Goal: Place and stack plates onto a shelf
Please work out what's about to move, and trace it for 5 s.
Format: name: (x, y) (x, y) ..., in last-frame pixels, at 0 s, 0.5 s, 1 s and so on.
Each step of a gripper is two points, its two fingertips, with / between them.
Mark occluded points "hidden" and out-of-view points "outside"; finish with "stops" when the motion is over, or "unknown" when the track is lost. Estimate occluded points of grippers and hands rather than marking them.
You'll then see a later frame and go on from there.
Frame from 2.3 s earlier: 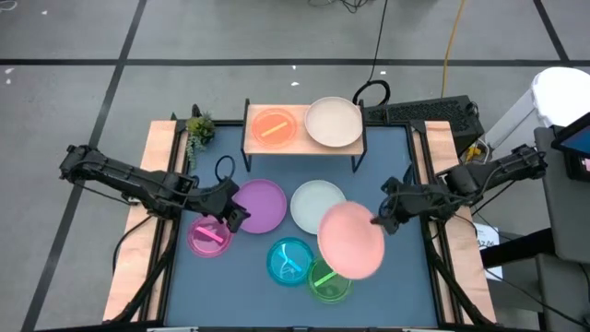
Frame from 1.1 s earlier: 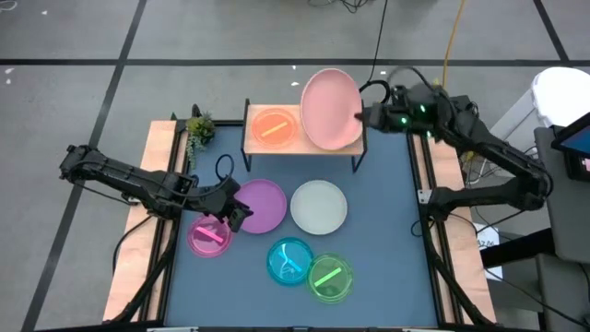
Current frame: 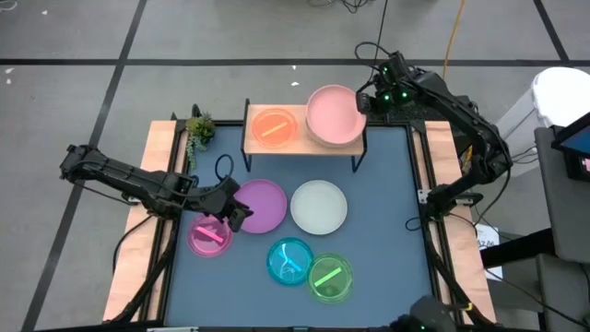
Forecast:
light pink plate: (336, 114) (336, 117) (333, 123) stops
robot's left gripper: (249, 209)/(253, 214) (249, 209)/(253, 214) (249, 209)/(253, 214) (249, 209)/(253, 214) (249, 209)/(253, 214) (250, 208)/(253, 212) (249, 208)/(253, 213) (250, 208)/(253, 213) (243, 208)/(248, 212) (227, 211)/(233, 213) (210, 211)/(216, 215)
robot's right gripper: (361, 113)/(361, 113) (363, 115)/(363, 115) (357, 119)/(357, 119) (358, 121)/(360, 121) (359, 120)/(363, 119) (350, 156)/(350, 156) (347, 154)/(347, 154) (346, 148)/(346, 148) (348, 155)/(348, 155) (350, 173)/(350, 173) (350, 178)/(350, 178)

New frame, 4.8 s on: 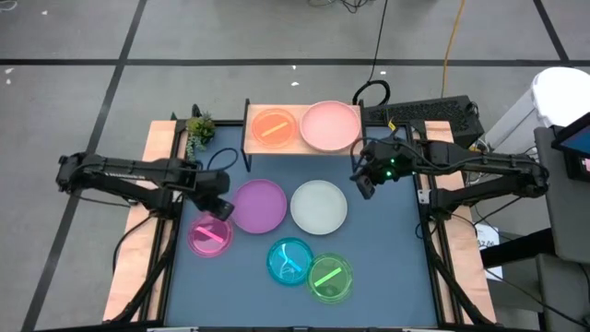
translucent magenta plate: (210, 235) (210, 235) (210, 235) (210, 235) (210, 235) (210, 235) (210, 235) (212, 235) (214, 235) (217, 235) (245, 191)
robot's left gripper: (217, 212)/(223, 215) (209, 209)/(215, 213) (210, 203)/(212, 215) (217, 205)/(214, 217) (224, 205)/(219, 217) (222, 205)/(218, 216) (221, 209)/(217, 218) (218, 211)/(215, 219) (217, 215)/(216, 217) (219, 213)/(219, 214) (232, 206)/(232, 206)
robot's right gripper: (350, 178)/(350, 178) (351, 179)/(351, 179) (352, 187)/(352, 187) (352, 188)/(352, 188) (352, 190)/(352, 190) (352, 190)/(352, 190) (352, 189)/(352, 189) (351, 188)/(351, 188) (351, 188)/(351, 188) (352, 188)/(352, 188) (356, 182)/(356, 182)

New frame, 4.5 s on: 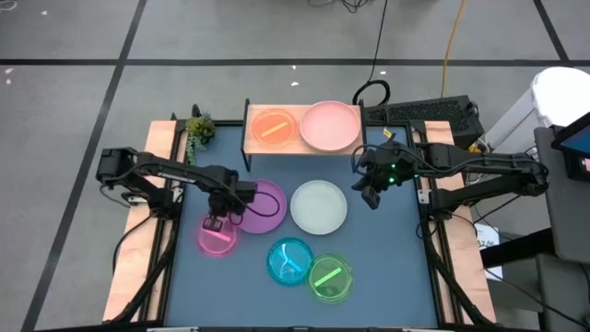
translucent magenta plate: (217, 235) (245, 191) (273, 146) (288, 119) (282, 118) (276, 116) (269, 102) (270, 114) (271, 122) (272, 124) (273, 126)
robot's left gripper: (219, 213)/(219, 214) (232, 206)/(232, 206) (263, 149)/(263, 149) (262, 107)/(262, 107) (255, 110)/(255, 110) (251, 116)/(251, 116) (245, 105)/(246, 105) (247, 116)/(247, 116) (249, 118)/(250, 118) (251, 118)/(253, 118) (252, 114)/(257, 114)
robot's right gripper: (352, 188)/(352, 188) (356, 182)/(356, 182) (356, 172)/(356, 172) (354, 169)/(354, 169) (355, 166)/(355, 166) stops

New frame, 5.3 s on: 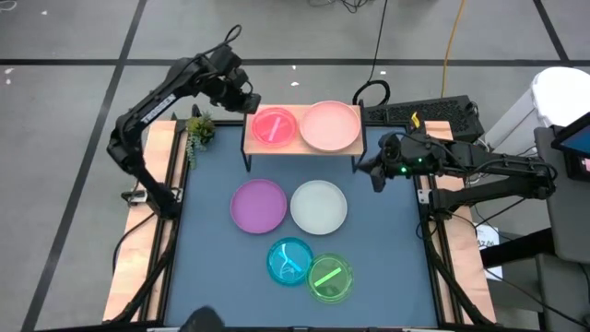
robot's left gripper: (251, 112)/(255, 113) (263, 153)/(265, 158) (290, 186)/(291, 192) (268, 187)/(270, 193) (263, 183)/(265, 188) stops
robot's right gripper: (356, 166)/(356, 166) (370, 187)/(370, 187) (370, 190)/(371, 190) (356, 201)/(361, 201) (350, 197)/(356, 199) (344, 146)/(345, 146) (357, 125)/(357, 125) stops

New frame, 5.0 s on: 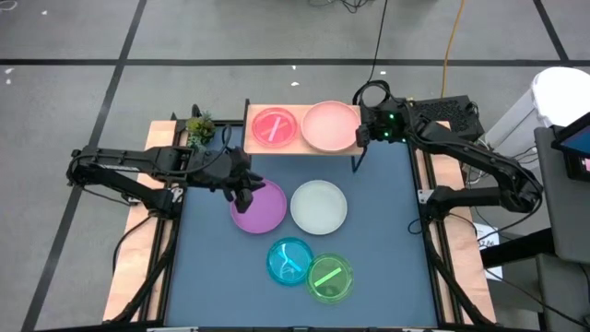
white plate: (318, 207) (318, 207) (318, 207) (318, 207) (318, 207) (318, 207) (318, 207) (318, 207) (318, 207) (320, 204) (327, 198)
robot's left gripper: (263, 179)/(265, 185) (263, 179)/(265, 185) (262, 184)/(264, 189) (263, 201)/(266, 206) (261, 212)/(263, 217) (260, 214)/(263, 219) (261, 207)/(264, 212) stops
robot's right gripper: (360, 126)/(360, 126) (361, 124)/(361, 124) (360, 159)/(360, 159) (365, 195)/(365, 195) (357, 216)/(360, 216) (352, 215)/(358, 217) (351, 209)/(356, 210) (341, 209)/(347, 210) (341, 208)/(345, 209) (341, 209)/(341, 209) (351, 202)/(351, 202)

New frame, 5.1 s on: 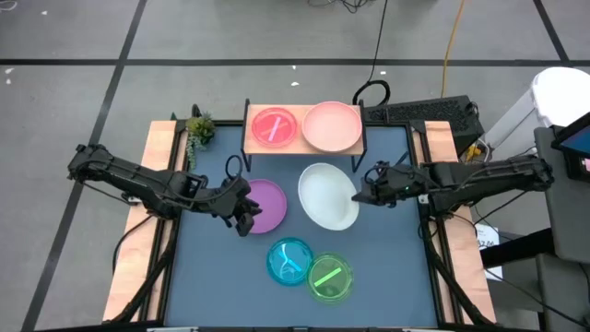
white plate: (328, 196) (329, 162) (324, 136) (323, 117) (327, 106) (334, 108) (336, 116) (333, 124) stops
robot's right gripper: (352, 199)/(352, 199) (356, 165)/(356, 165) (346, 129)/(346, 129) (346, 115)/(346, 115) (351, 105)/(351, 105) (360, 107)/(360, 107) (363, 112)/(363, 112) (356, 117)/(357, 117) (358, 116)/(358, 116) stops

